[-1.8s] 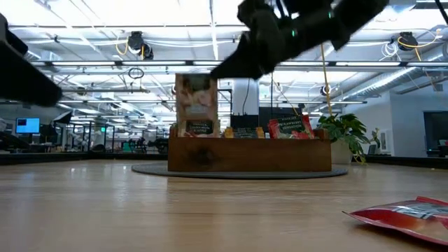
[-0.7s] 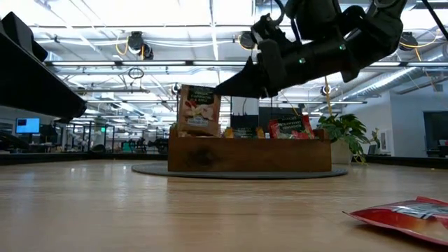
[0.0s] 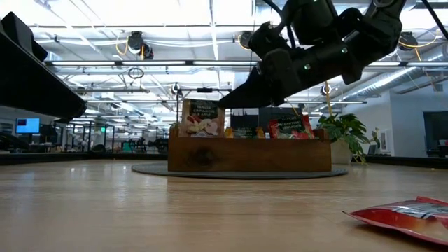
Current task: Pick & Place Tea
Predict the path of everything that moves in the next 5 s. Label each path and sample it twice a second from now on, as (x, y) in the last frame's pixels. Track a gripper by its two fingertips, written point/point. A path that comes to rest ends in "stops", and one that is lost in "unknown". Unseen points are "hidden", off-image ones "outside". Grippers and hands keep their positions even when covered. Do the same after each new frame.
beige tea packet: (202, 124) (199, 127) (197, 130) (198, 132) (199, 134) (199, 134) (198, 131) (198, 129) (199, 132) (199, 138) (199, 141)
robot's left gripper: (87, 112)/(84, 111) (94, 113)/(91, 112) (103, 114)/(101, 113) (105, 114)/(103, 114) (104, 114)/(102, 114) (100, 114)/(98, 113) (101, 113)/(98, 113) (101, 114)/(99, 113) (97, 119)/(94, 118) (98, 118)/(95, 118) (109, 110)/(106, 107)
robot's right gripper: (217, 105)/(217, 105) (219, 113)/(219, 113) (214, 115)/(214, 115) (221, 126)/(221, 126) (213, 114)/(213, 114) (210, 108)/(210, 108) (212, 125)/(213, 124) (207, 113)/(207, 113) (207, 122)/(207, 122) (202, 119)/(202, 118) (232, 74)/(228, 76)

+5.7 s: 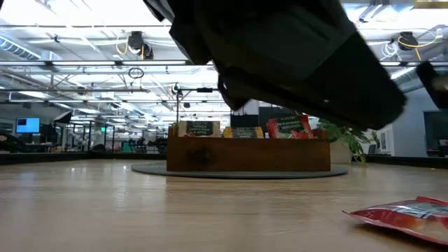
red strawberry tea packet: (416, 219) (416, 219) (406, 205) (405, 201) (405, 200) (406, 200) (405, 199) (402, 198) (399, 199) (396, 200) (393, 201)
robot's left gripper: (389, 122)/(395, 119) (379, 161)/(385, 160) (357, 172)/(362, 172) (350, 227)/(354, 230) (362, 168)/(366, 170) (358, 191)/(363, 192) (362, 200)/(366, 202) (330, 172)/(333, 174) (338, 201)/(341, 204) (342, 195)/(345, 198) (368, 169)/(373, 170)
robot's right gripper: outside outside outside outside outside outside (366, 172)/(366, 172) outside (435, 217)/(435, 217) (424, 208)/(424, 208) (440, 216)/(440, 216)

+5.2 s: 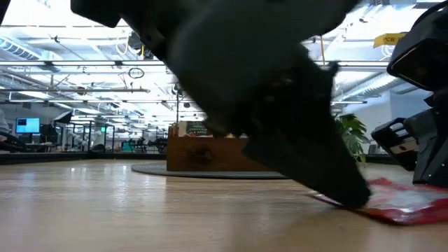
red strawberry tea packet: (392, 201) (413, 201) (410, 203) (414, 204) (422, 202) (421, 197) (417, 190) (379, 147) (341, 103) (333, 69) (335, 52)
robot's left gripper: (357, 204)/(361, 207) outside outside outside outside outside (371, 249)/outside (303, 148)/(304, 150) (301, 45)/(303, 44) (298, 6)/outside (314, 49)/(337, 32)
robot's right gripper: (443, 217)/(441, 217) outside outside outside outside outside outside (407, 208)/(407, 208) (358, 113)/(358, 113) (359, 77)/(359, 77) (351, 66)/(351, 66)

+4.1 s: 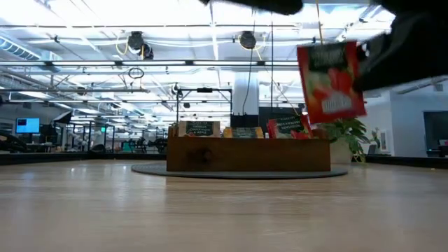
red strawberry tea packet: (331, 82) (333, 66) (335, 52) (336, 55) (345, 55) (341, 71) (334, 91) (324, 104) (311, 111) (296, 87) (294, 122)
robot's left gripper: (300, 18)/(302, 17) (299, 18)/(318, 7) (315, 53)/(335, 41) (324, 50)/(324, 49) (325, 48)/(325, 48) (307, 77)/(307, 77) (312, 92)/(313, 92) (312, 92)/(314, 91) (260, 96)/(270, 92) (218, 68)/(218, 68) (216, 63)/(216, 63)
robot's right gripper: (352, 94)/(352, 94) (358, 79)/(358, 79) (350, 65)/(350, 65) (351, 67)/(351, 67) (371, 85)/(367, 86) (371, 66)/(350, 69) (345, 81)/(329, 84) (342, 79)/(340, 79) (318, 94)/(318, 94) (302, 72)/(302, 72) (296, 108)/(296, 108)

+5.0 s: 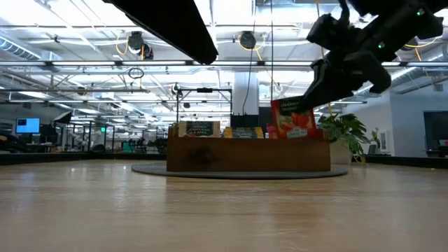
red strawberry tea packet: (294, 122) (299, 134) (302, 140) stops
robot's left gripper: (216, 63)/(216, 63) (218, 63)/(218, 63) (221, 65)/(222, 64) (213, 68)/(213, 68) (149, 18)/(148, 18) outside (129, 16)/(129, 16) (99, 40)/(99, 40) (101, 62)/(101, 62) (103, 65)/(101, 63) (105, 61)/(102, 59)
robot's right gripper: (296, 108)/(296, 108) (302, 130)/(302, 130) (304, 133)/(303, 133) (300, 124)/(296, 122) (319, 55)/(314, 55) (347, 27)/(346, 27) (348, 37)/(348, 37) (354, 53)/(354, 53) (353, 69)/(353, 69) stops

